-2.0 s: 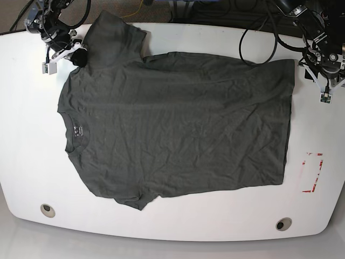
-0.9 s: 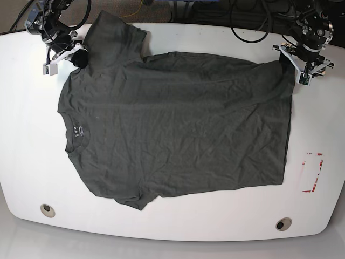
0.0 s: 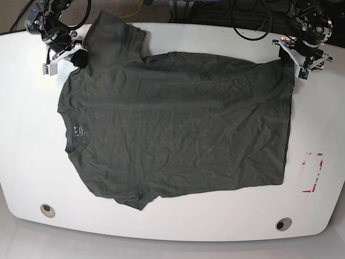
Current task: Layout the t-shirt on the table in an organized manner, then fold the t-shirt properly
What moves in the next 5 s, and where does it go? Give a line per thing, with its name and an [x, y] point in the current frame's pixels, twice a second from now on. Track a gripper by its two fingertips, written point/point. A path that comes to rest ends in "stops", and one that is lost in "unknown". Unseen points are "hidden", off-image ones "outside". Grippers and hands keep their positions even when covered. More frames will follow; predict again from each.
dark grey t-shirt: [171, 118] [171, 118] [171, 118] [171, 119] [172, 121] [172, 123] [171, 128] [169, 133] [168, 138] [167, 143] [166, 148]
robot's left gripper: [302, 73]/[285, 68] [293, 75]/[276, 70] [283, 74]/[279, 73] [289, 73]/[288, 72] [293, 81]/[292, 80] [303, 95]/[302, 95] [303, 112]/[302, 112] [281, 122]/[280, 122] [281, 132]/[280, 131] [282, 133]/[280, 132] [281, 143]/[280, 143]
robot's right gripper: [83, 65]/[82, 65] [83, 65]/[82, 65] [83, 65]/[82, 65] [83, 65]/[82, 65] [81, 64]/[81, 64] [77, 73]/[77, 73] [74, 82]/[74, 82] [71, 100]/[70, 100] [65, 113]/[65, 113] [62, 126]/[62, 125] [59, 135]/[59, 135]

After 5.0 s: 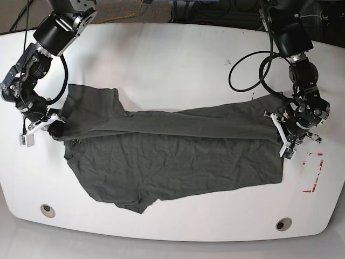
robot's left gripper: [281, 143]/[280, 143] [279, 149]/[278, 149] [270, 155]/[268, 155] [275, 159]/[274, 158] [279, 157]/[278, 157] [306, 157]/[283, 144] [299, 133]/[276, 119] [292, 121]/[268, 106] [290, 120]/[266, 106] [287, 114]/[264, 100] [288, 117]/[265, 104]
robot's right gripper: [59, 135]/[59, 135] [62, 134]/[62, 134] [68, 137]/[68, 137] [65, 135]/[65, 135] [65, 134]/[65, 134] [72, 129]/[60, 126] [72, 128]/[60, 124] [72, 124]/[61, 121] stops

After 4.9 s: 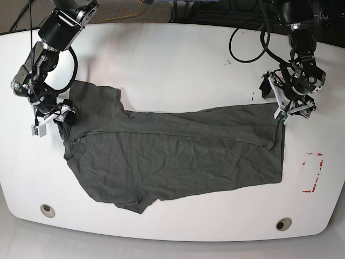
robot's left gripper: [288, 115]/[265, 101] [282, 120]/[264, 109] [280, 121]/[264, 111] [272, 117]/[271, 116] [274, 119]/[273, 118] [282, 116]/[280, 115] [285, 99]/[284, 99] [284, 81]/[283, 80] [298, 103]/[286, 94] [304, 121]/[280, 106] [287, 118]/[264, 100]

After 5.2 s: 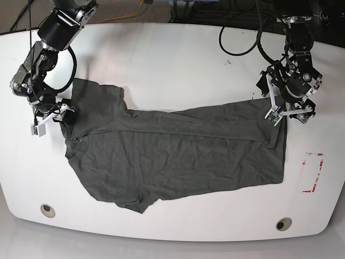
robot's left gripper: [287, 116]/[265, 98] [285, 110]/[263, 93] [282, 110]/[261, 94] [275, 108]/[267, 102] [272, 106]/[271, 105] [280, 111]/[279, 110] [287, 104]/[286, 103] [307, 92]/[306, 91] [310, 101]/[304, 97] [300, 139]/[281, 125] [294, 138]/[275, 123]
robot's right gripper: [71, 123]/[62, 121] [72, 121]/[62, 118] [72, 120]/[63, 118] [72, 121]/[63, 118] [72, 120]/[63, 118] [72, 121]/[63, 118] [72, 121]/[62, 118] [71, 120]/[62, 118] [68, 122]/[57, 120] [67, 124]/[45, 122] [76, 97]/[54, 94]

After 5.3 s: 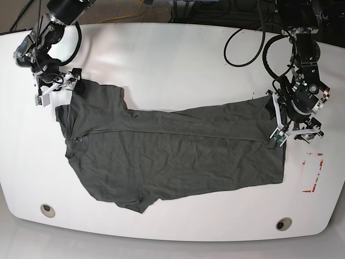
robot's right gripper: [81, 93]/[61, 89] [89, 95]/[72, 91] [97, 93]/[79, 90] [90, 87]/[87, 87] [87, 103]/[86, 103] [95, 140]/[94, 140] [105, 170]/[104, 170] [110, 178]/[99, 177] [91, 170]/[67, 170] [83, 143]/[57, 149] [95, 142]/[71, 153]

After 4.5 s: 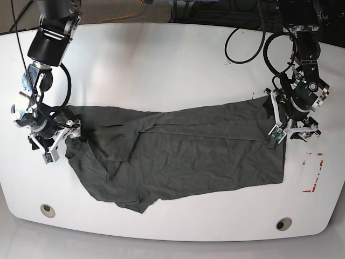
robot's right gripper: [83, 143]/[57, 149] [95, 142]/[71, 153] [95, 136]/[74, 145] [86, 142]/[80, 145] [86, 142]/[80, 145] [84, 135]/[82, 136] [62, 145]/[60, 145] [63, 149]/[44, 152] [58, 131]/[34, 134] [68, 122]/[45, 122] [71, 119]/[53, 117]

